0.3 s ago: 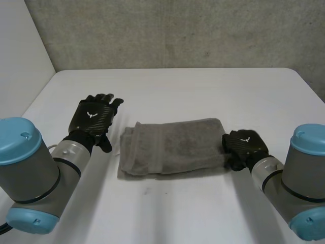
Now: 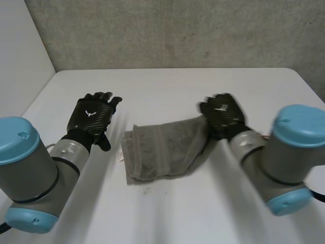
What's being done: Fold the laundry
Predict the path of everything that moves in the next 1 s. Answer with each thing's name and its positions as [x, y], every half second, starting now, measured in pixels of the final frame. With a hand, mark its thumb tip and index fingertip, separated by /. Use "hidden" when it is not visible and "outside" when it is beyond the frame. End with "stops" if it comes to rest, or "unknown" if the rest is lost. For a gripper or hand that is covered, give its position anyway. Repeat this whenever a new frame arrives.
gray towel: [166, 149] [155, 154] [156, 154]
left robot hand: [107, 149]/[120, 99] [106, 144]/[118, 95] [143, 166]/[151, 118]
right robot hand: [211, 133]/[202, 108] [139, 182]/[112, 144] [176, 167]/[163, 127]

